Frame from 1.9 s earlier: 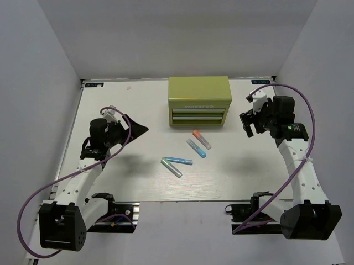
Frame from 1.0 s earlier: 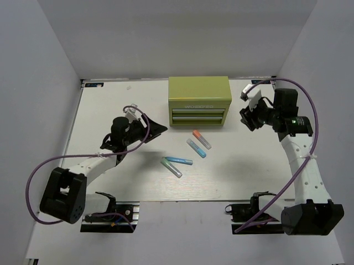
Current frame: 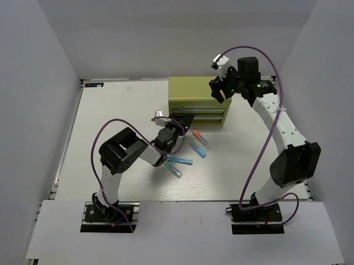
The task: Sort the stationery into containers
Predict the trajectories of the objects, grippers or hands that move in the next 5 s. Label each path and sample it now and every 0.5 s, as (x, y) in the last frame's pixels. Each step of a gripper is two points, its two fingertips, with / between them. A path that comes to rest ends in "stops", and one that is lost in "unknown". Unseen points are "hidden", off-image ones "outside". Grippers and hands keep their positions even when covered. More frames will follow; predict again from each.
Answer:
robot's left gripper: (190, 118)/(193, 113) (190, 112)/(193, 109) (190, 112)/(192, 109) (190, 112)/(191, 109) (191, 110)/(192, 108) (192, 109)/(192, 108) (192, 110)/(192, 108) (193, 112)/(193, 111) (193, 116)/(193, 115) (193, 121)/(194, 119) (194, 125)/(195, 122)
robot's right gripper: (212, 95)/(222, 84) (210, 96)/(218, 87) (208, 99)/(215, 89) (209, 100)/(216, 90) (209, 102)/(216, 90) (209, 105)/(216, 92) (209, 104)/(216, 91) stops

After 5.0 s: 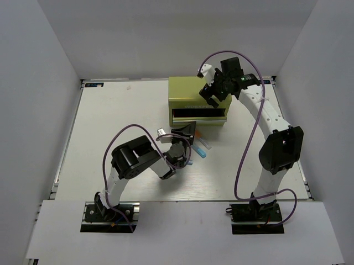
blue-capped highlighter: (196, 148) (196, 148) (196, 148) (196, 148) (196, 148) (196, 148) (194, 150) (189, 139) (191, 121) hidden hidden
robot's left gripper: (194, 125)/(195, 122) (193, 129)/(196, 122) (180, 147)/(180, 147) (157, 171)/(166, 168) (156, 174)/(166, 170) (157, 174)/(167, 170) (158, 173)/(168, 169) (163, 174)/(173, 169) (166, 178)/(176, 172) stops
robot's right gripper: (208, 103)/(218, 89) (212, 115)/(220, 98) (215, 149)/(216, 146) (205, 160)/(209, 150) (198, 155)/(205, 147) (197, 154)/(203, 148) (199, 156)/(202, 152) (198, 152)/(200, 148) (201, 127)/(202, 122) (205, 116)/(206, 112) (206, 113)/(207, 106)

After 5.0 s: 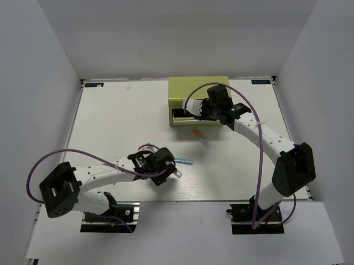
green-capped highlighter: (171, 167) (171, 167) (171, 167) (171, 166) (171, 162) hidden (201, 108) hidden hidden hidden hidden
robot's left gripper: (166, 179)/(175, 171) (167, 178)/(177, 169) (170, 173)/(180, 166) (170, 172)/(174, 170) (170, 171)/(174, 169) (186, 135)/(190, 139) (195, 110)/(197, 115) (190, 105)/(192, 109) (191, 104)/(193, 110) (190, 100)/(195, 116) (163, 111)/(181, 121)
robot's right gripper: (206, 113)/(207, 106) (206, 115)/(207, 106) (209, 118)/(213, 108) (215, 128)/(219, 118) (223, 126)/(224, 125) (227, 131)/(227, 131) (231, 131)/(232, 129) (234, 132)/(235, 131) (233, 133)/(235, 131) (229, 136)/(234, 131) (218, 157)/(222, 146)

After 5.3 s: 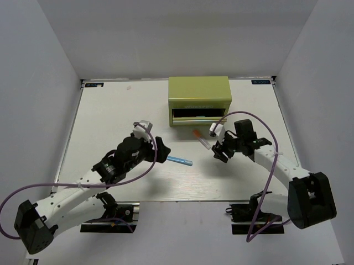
orange-capped highlighter: (202, 140) (202, 140) (202, 140) (201, 140) (195, 143) (190, 135) (189, 116) hidden hidden hidden hidden
robot's left gripper: (153, 145)/(169, 149) (150, 143)/(166, 145) (150, 143)/(166, 144) (149, 143)/(165, 145) (147, 142)/(163, 144) (150, 146)/(165, 145) (152, 149)/(166, 146) (152, 150)/(165, 147) (152, 151)/(165, 148) (156, 154)/(167, 149) (158, 158)/(168, 151)
robot's right gripper: (214, 156)/(219, 145) (207, 154)/(215, 143) (203, 149)/(211, 140) (202, 147)/(208, 142) (202, 151)/(204, 148) (196, 138)/(197, 133) (200, 120)/(200, 115) (202, 115)/(203, 107) (199, 111)/(199, 111) (195, 130)/(195, 130) (196, 119)/(196, 119)

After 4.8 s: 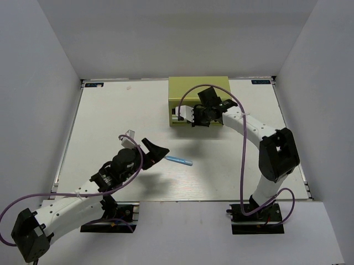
robot's left gripper: (157, 156)/(168, 150) (161, 158)/(171, 151) (171, 149)/(176, 145) (185, 138)/(189, 132) (189, 126)/(193, 119) (187, 123)/(191, 116) (187, 120)/(189, 114) (188, 118)/(189, 112) stops
robot's right gripper: (195, 123)/(195, 123) (199, 114)/(199, 114) (200, 116)/(200, 116) (202, 116)/(210, 98) (204, 107)/(214, 91) (203, 96)/(214, 82) (202, 101)/(211, 88) (202, 101)/(211, 87) (202, 101)/(211, 87) (203, 105)/(212, 90) (203, 105)/(211, 90)

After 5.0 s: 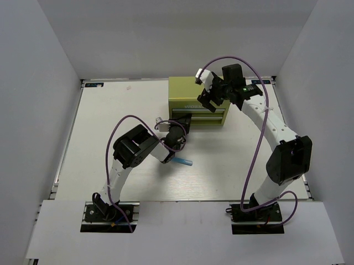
robot's left gripper: (189, 116)/(189, 114) (189, 116)/(189, 114) (189, 121)/(189, 118) (190, 129)/(190, 127) (188, 135)/(191, 129) (187, 138)/(193, 129) (169, 156)/(169, 156) (136, 176)/(146, 169) (131, 177)/(142, 170) stops
robot's right gripper: (203, 105)/(211, 90) (204, 101)/(209, 92) (204, 101)/(209, 92) (204, 101)/(209, 92) (204, 103)/(212, 89) (209, 112)/(217, 97) (208, 145)/(208, 143) (191, 171)/(190, 160) (179, 166)/(180, 154) (183, 163)/(184, 155) (185, 160)/(185, 157)

